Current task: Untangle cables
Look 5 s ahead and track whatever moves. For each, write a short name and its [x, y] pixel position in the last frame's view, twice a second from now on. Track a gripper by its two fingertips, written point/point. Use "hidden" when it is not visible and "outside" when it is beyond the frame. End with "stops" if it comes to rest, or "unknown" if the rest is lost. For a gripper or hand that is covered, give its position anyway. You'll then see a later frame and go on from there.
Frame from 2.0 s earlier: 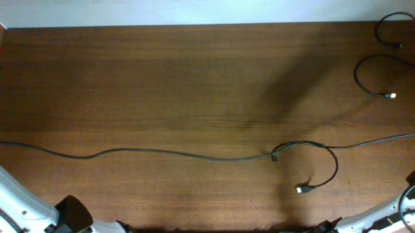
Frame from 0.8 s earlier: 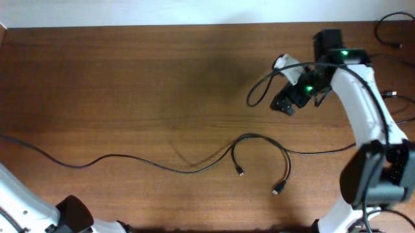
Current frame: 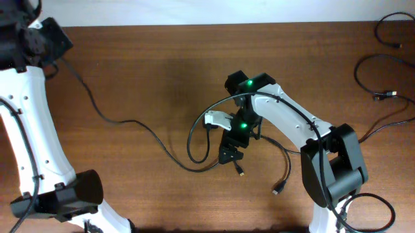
thick black cable: [175, 141] [190, 142] [205, 144] [217, 145] [217, 142] [217, 140] [219, 139] [221, 126] [205, 113] [197, 113] [205, 114]
thin black cable: [338, 136] [338, 136] [338, 136] [338, 136] [338, 136] [338, 136] [337, 135] [310, 107] [217, 64] [179, 66] [224, 74]
robot's left gripper: [54, 47]/[54, 47] [183, 55]/[183, 55] [214, 87]/[214, 87] [208, 80]/[217, 104] [260, 109]/[264, 134] [254, 119]/[259, 143] [267, 147]/[267, 147] [249, 71]/[249, 71] [166, 10]/[166, 10] outside outside
robot's right gripper: [221, 162]/[225, 140] [274, 64]/[301, 50] [288, 57]/[318, 46] [295, 54]/[325, 44] [348, 38]/[384, 41] [358, 37]/[395, 42] [358, 38]/[395, 42] [358, 39]/[395, 43] [357, 40]/[395, 44] [351, 38]/[386, 42] [351, 39]/[386, 43]

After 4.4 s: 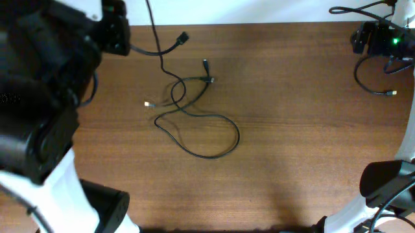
thick black cable: [196, 113] [203, 114] [211, 115] [219, 116] [219, 115] [219, 115] [219, 115] [219, 115] [219, 115] [222, 115] [224, 116]
thin black cable: [170, 65] [215, 72] [261, 80] [306, 87] [263, 135] [258, 135] [258, 135] [258, 135] [258, 135] [307, 127] [357, 119]
robot's left gripper: outside outside [284, 25]/[284, 25] [303, 51]/[303, 51] [244, 12]/[278, 25] outside [101, 27]/[142, 29] [123, 70]/[159, 73] [124, 75]/[159, 78] [125, 76]/[160, 79] [130, 81]/[163, 85]
robot's right gripper: [351, 38]/[386, 42] [351, 39]/[386, 43] [355, 38]/[392, 42] [400, 40]/outside [376, 35]/[412, 43] [263, 60]/[294, 52] [262, 61]/[294, 51] [258, 84]/[286, 81] [268, 97]/[294, 96] [303, 62]/[303, 62] outside

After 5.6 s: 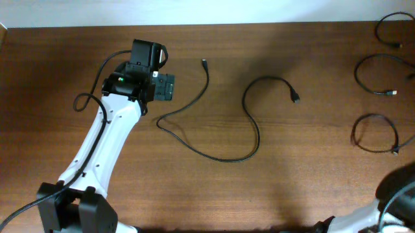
thin black cable: [386, 133] [384, 148] [383, 147] [383, 146] [388, 141] [397, 133] [391, 131] [392, 133] [393, 133] [393, 133] [392, 124]
robot's left gripper: [129, 81]/[162, 86] [128, 81]/[162, 85] [128, 81]/[162, 85] [128, 82]/[162, 86] [128, 83]/[161, 87] [127, 86]/[161, 91] [127, 88]/[161, 93] [126, 89]/[159, 94] [122, 90]/[156, 95] stops
robot's right gripper: outside outside [414, 104]/outside [368, 103]/[381, 129] [397, 101]/[397, 101] outside outside outside outside outside outside

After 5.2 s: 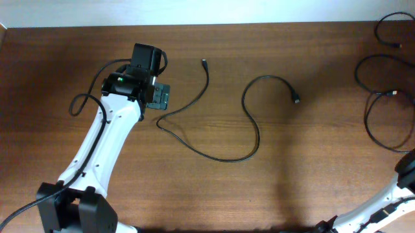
thick black cable: [225, 116] [225, 116] [225, 116] [226, 114] [248, 99] [311, 64] [305, 59] [297, 61] stops
robot's right gripper: outside [403, 37]/outside [252, 104]/[281, 97] [259, 128]/[264, 126] [315, 31]/[316, 31] [403, 8]/[403, 8] [285, 55]/[285, 55] [290, 65]/[317, 70] [266, 62]/[292, 61] [276, 13]/[283, 39] [272, 26]/[275, 52]

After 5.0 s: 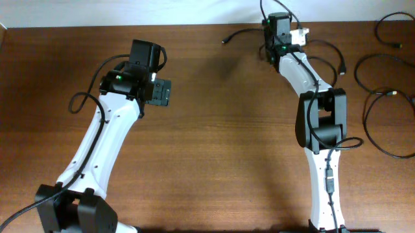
thick black cable: [297, 61] [297, 61] [297, 61] [297, 61] [298, 61] [298, 61] [298, 61] [307, 63] [330, 66] [353, 70] [353, 70]
robot's left gripper: [124, 88]/[158, 93] [124, 88]/[158, 93] [125, 88]/[159, 93] [125, 88]/[159, 93] [126, 88]/[160, 93] [130, 84]/[163, 89] [133, 82]/[166, 86] stops
robot's right gripper: [271, 23]/[274, 48] [275, 14]/[298, 26] [262, 45]/[285, 35] [276, 42]/[276, 42] [303, 14]/[303, 14] [295, 47]/[295, 47] [280, 56]/[280, 56] [297, 58]/[297, 58] [310, 61]/[310, 61] [341, 7]/[341, 7] [326, 73]/[368, 56]

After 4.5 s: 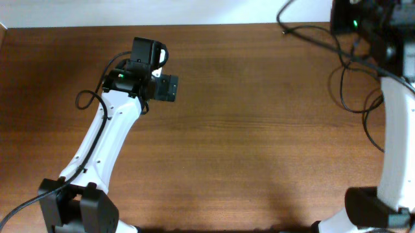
robot's left gripper: [135, 83]/[168, 88] [135, 82]/[168, 89] [135, 86]/[168, 92] [111, 2]/[157, 6] [84, 88]/[133, 90] [112, 135]/[148, 137] [115, 142]/[150, 144] stops
robot's right gripper: [341, 7]/[341, 7] [326, 73]/[368, 56] [326, 73]/[368, 56] [326, 73]/[368, 56] [326, 73]/[368, 56] [326, 73]/[368, 56] [326, 73]/[368, 56] [327, 74]/[369, 56] [330, 23]/[385, 0] [312, 119]/[362, 106] [296, 138]/[335, 128]

